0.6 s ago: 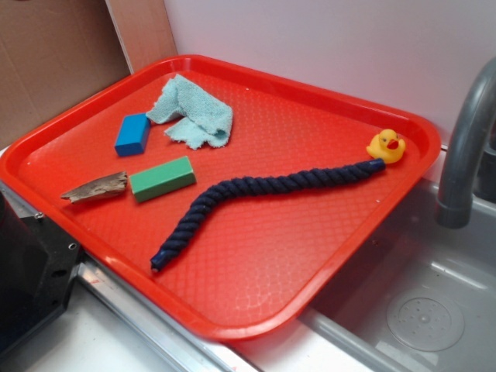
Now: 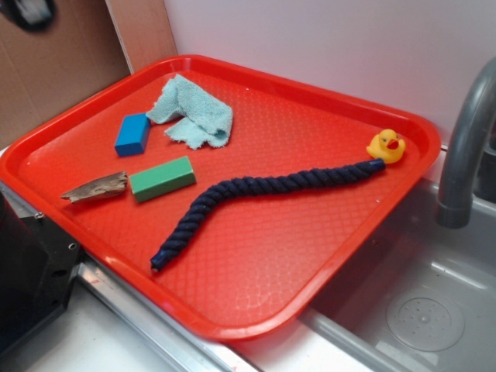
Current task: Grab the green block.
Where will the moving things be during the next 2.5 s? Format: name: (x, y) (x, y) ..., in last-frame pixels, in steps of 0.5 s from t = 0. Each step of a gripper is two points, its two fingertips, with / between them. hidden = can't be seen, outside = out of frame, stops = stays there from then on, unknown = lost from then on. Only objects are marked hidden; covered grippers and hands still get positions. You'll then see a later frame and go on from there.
black robot gripper: (39, 26)/(28, 6) (133, 136)/(118, 110) (141, 164)/(128, 137) (149, 193)/(138, 164) outside outside

